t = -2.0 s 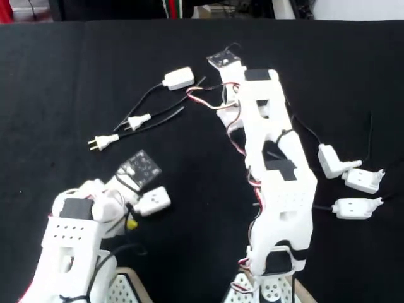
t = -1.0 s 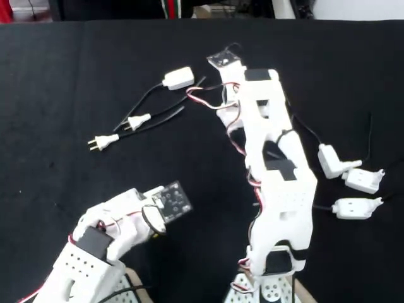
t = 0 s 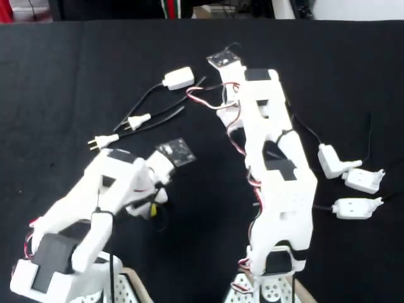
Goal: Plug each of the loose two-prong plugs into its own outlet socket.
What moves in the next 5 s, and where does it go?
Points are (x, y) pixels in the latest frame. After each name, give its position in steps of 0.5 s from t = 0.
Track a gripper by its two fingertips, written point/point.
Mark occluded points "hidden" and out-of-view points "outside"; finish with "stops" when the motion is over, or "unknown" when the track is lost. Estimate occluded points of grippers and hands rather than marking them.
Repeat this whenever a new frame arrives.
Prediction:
white socket with black cord: (151, 199) (152, 195) (153, 190) hidden hidden (149, 170) (145, 170) stops
left gripper: (141, 195)/(154, 213) (141, 191)/(155, 209) (141, 187)/(156, 206) (151, 186)/(168, 205) (154, 187)/(168, 206) (141, 176)/(153, 196) (119, 155)/(133, 169) (69, 179)/(78, 182) (63, 191)/(69, 191) (67, 194)/(72, 195) (67, 194)/(72, 195)
right gripper: (243, 140)/(254, 136) (243, 140)/(254, 136) (243, 140)/(254, 136) (243, 140)/(254, 136) (243, 140)/(254, 136) (243, 140)/(254, 136) (243, 140)/(254, 136) (214, 143)/(226, 138) (172, 132)/(188, 130) (143, 120)/(161, 123) (138, 116)/(155, 124)

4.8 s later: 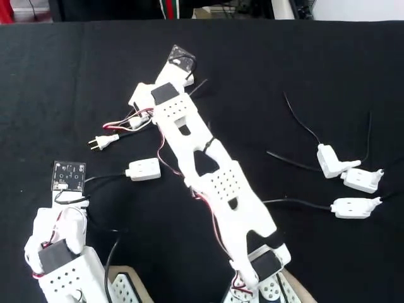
white two-prong plug with black cord: (138, 121) (138, 121) (137, 125) (137, 129) (137, 133) (143, 134) (158, 132) hidden hidden (236, 163) (236, 163)
right gripper: (139, 116)/(157, 123) (136, 116)/(152, 126) (135, 119)/(149, 127) (134, 122)/(147, 129) (134, 125)/(144, 131) (140, 127)/(148, 131) (163, 130)/(171, 131) (200, 147)/(208, 145) (230, 161)/(237, 156) stops

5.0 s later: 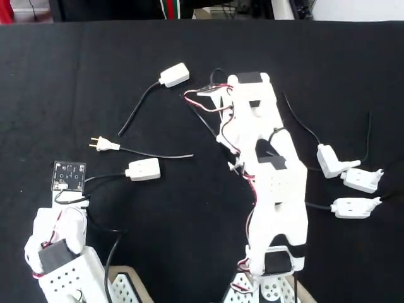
white two-prong plug with black cord: (236, 163) (235, 166) (227, 166) (221, 161) (215, 156) (210, 151) hidden (162, 128) (172, 140) (176, 160) (179, 174)
left gripper: (67, 194)/(72, 195) (67, 194)/(72, 195) (67, 194)/(72, 195) (67, 194)/(72, 195) (67, 194)/(72, 195) (67, 194)/(72, 195) (68, 194)/(73, 195) (107, 179)/(111, 181) (133, 156)/(138, 157) (155, 174)/(158, 177) (169, 181)/(171, 185)
right gripper: (229, 160)/(236, 156) (228, 163)/(235, 158) (220, 163)/(226, 158) (214, 159)/(220, 154) (208, 155)/(215, 149) (203, 151)/(209, 145) (184, 125)/(192, 121) (158, 127)/(167, 126) (163, 137)/(177, 134) (167, 157)/(181, 153) (169, 170)/(183, 166)

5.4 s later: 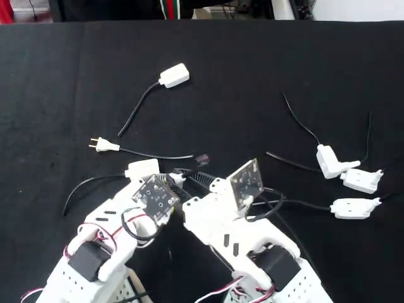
white two-prong plug with black cord: (176, 179) (179, 168) (167, 163) (158, 159) (162, 156) hidden hidden (224, 190) (223, 194) stops
left gripper: (169, 177)/(173, 180) (138, 181)/(143, 184) (97, 184)/(101, 185) (63, 187)/(68, 187) (63, 187)/(68, 187) (70, 185)/(75, 186) (75, 185)/(80, 185) stops
right gripper: (167, 175)/(176, 169) (170, 164)/(182, 160) (159, 160)/(171, 157) (150, 157)/(162, 154) (154, 153)/(166, 151) (186, 156)/(196, 153) (213, 177)/(221, 172) (217, 188)/(223, 182) (215, 191)/(222, 185) stops

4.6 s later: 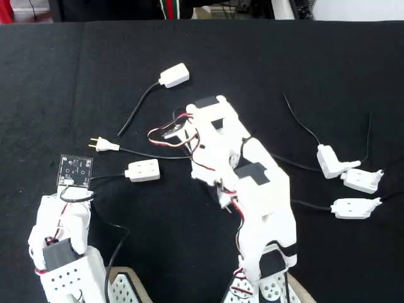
white two-prong plug with black cord: (224, 199) (222, 196) (230, 162) (227, 163) (222, 154) (203, 133) (184, 125) (174, 129) (168, 137) (172, 159) (176, 167)
left gripper: (74, 186)/(80, 186) (74, 186)/(80, 186) (74, 186)/(80, 186) (74, 186)/(80, 186) (74, 186)/(80, 186) (83, 184)/(88, 184) (102, 177)/(107, 178) (118, 169)/(123, 170) (137, 166)/(141, 167) (150, 159)/(154, 161) (161, 150)/(165, 151)
right gripper: (217, 196)/(224, 190) (215, 192)/(222, 186) (224, 159)/(232, 155) (221, 161)/(228, 156) (215, 151)/(223, 147) (197, 130)/(205, 126) (178, 121)/(187, 118) (169, 125)/(179, 121) (164, 132)/(176, 129) (168, 155)/(179, 151) (171, 164)/(181, 160)

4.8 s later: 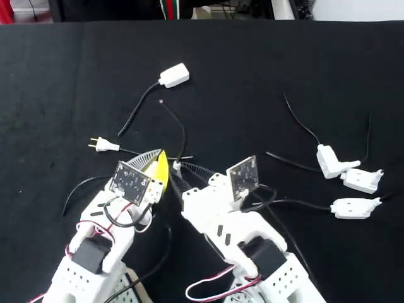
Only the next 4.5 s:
white two-prong plug with black cord: (176, 170) (177, 162) (177, 156) (174, 159) (172, 160) (168, 162) (159, 157) hidden hidden hidden
left gripper: (160, 150)/(164, 151) (161, 151)/(165, 152) (163, 150)/(167, 151) (155, 146)/(158, 147) (128, 141)/(133, 142) (66, 163)/(71, 163) (47, 184)/(52, 184) (45, 189)/(50, 188) stops
right gripper: (171, 167)/(181, 163) (171, 160)/(183, 156) (172, 153)/(185, 150) (172, 156)/(180, 151) (171, 157)/(179, 153) (167, 160)/(174, 155) (151, 156)/(161, 150) (151, 157)/(161, 151) (155, 159)/(165, 154) (160, 161)/(169, 157)

